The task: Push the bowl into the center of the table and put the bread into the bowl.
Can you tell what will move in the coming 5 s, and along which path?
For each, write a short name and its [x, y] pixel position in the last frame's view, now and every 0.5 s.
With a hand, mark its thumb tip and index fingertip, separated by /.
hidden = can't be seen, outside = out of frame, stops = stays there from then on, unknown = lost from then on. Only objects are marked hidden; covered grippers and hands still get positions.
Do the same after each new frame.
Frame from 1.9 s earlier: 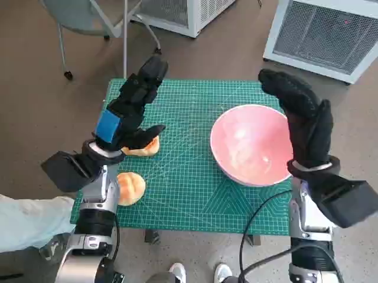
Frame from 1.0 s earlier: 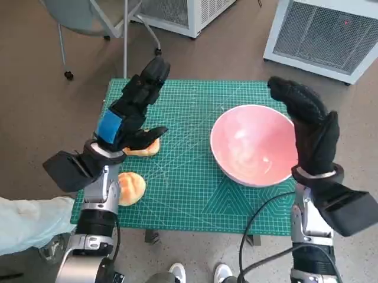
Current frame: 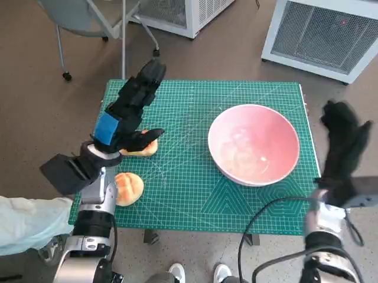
pink bowl: [256, 145] [256, 145] [236, 145] [220, 145] [214, 145] [208, 144] stops
hand on the left: [163, 131]/[162, 65] [155, 133]/[151, 68] [148, 138]/[143, 73] [143, 141]/[136, 77] [140, 141]/[131, 77] [138, 141]/[127, 78] [146, 136]/[136, 72] [158, 131]/[151, 62] [165, 129]/[160, 54] [161, 132]/[157, 58] [135, 139]/[142, 79]
hand on the right: [370, 122]/[339, 104] [334, 119]/[310, 109] [311, 113]/[286, 106] [298, 106]/[272, 99] [300, 94]/[272, 85] [301, 82]/[272, 71] [305, 81]/[255, 62] [313, 93]/[253, 66] [308, 100]/[245, 71] [305, 100]/[242, 70] [302, 98]/[241, 71]

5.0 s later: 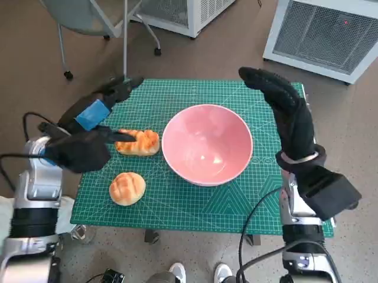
oblong ridged bread: [136, 143] [136, 143] [136, 143] [136, 143] [138, 141] [135, 124] [143, 102] [189, 116] [215, 128] [215, 138] [210, 146]
hand on the left: [135, 139]/[142, 79] [126, 141]/[145, 97] [131, 150]/[148, 111] [139, 156]/[153, 125] [141, 156]/[154, 126] [137, 138]/[151, 110] [143, 119]/[161, 86] [183, 131]/[210, 102] [207, 142]/[237, 116] [206, 150]/[236, 121] [200, 151]/[233, 114]
hand on the right: [302, 98]/[241, 71] [298, 97]/[239, 73] [299, 97]/[239, 73] [301, 96]/[241, 71] [304, 99]/[243, 73] [304, 100]/[243, 74] [305, 101]/[243, 75] [306, 103]/[243, 77] [308, 104]/[245, 78] [312, 105]/[249, 78] [313, 106]/[250, 78]

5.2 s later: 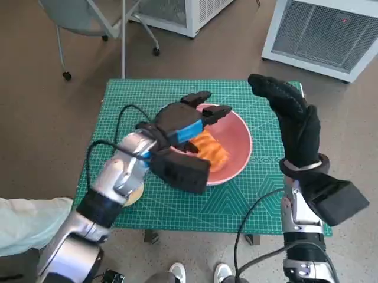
round bread bun: [127, 189] [127, 189] [127, 189] [127, 189] [127, 189] [127, 188] [130, 185] [127, 171] [147, 144] [184, 114] [213, 117]
hand on the left: [198, 151]/[231, 108] [164, 167]/[199, 117] [126, 185]/[160, 133] [117, 202]/[149, 152] [117, 208]/[147, 164] [122, 207]/[151, 173] [129, 203]/[153, 173] [130, 189]/[150, 163] [151, 162]/[171, 135] [187, 132]/[210, 104] [213, 134]/[238, 109]
hand on the right: [312, 106]/[250, 78] [312, 106]/[249, 77] [311, 105]/[246, 78] [308, 103]/[243, 78] [307, 101]/[241, 78] [307, 102]/[240, 79] [307, 102]/[241, 79] [308, 103]/[241, 79] [308, 103]/[242, 80] [309, 103]/[243, 80] [312, 106]/[245, 81]

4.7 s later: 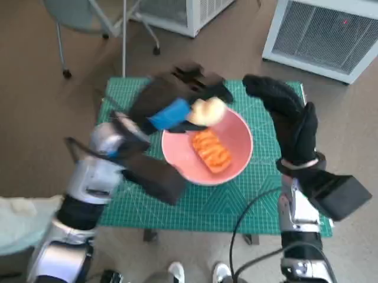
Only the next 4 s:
round bread bun: [205, 110] [219, 122] [218, 136] [217, 141] [217, 139] [220, 138] [223, 136] stops
hand on the left: [207, 127]/[232, 100] [217, 139]/[243, 116] [216, 152]/[242, 131] [214, 158]/[244, 128] [208, 149]/[240, 102] [195, 137]/[223, 66] [182, 128]/[193, 47] [169, 128]/[174, 49] [166, 132]/[170, 56]
hand on the right: [311, 103]/[245, 79] [312, 108]/[246, 83] [317, 106]/[250, 80] [317, 106]/[251, 79] [316, 104]/[250, 79] [319, 101]/[252, 75] [326, 97]/[255, 67] [327, 94]/[255, 62] [327, 93]/[255, 61]

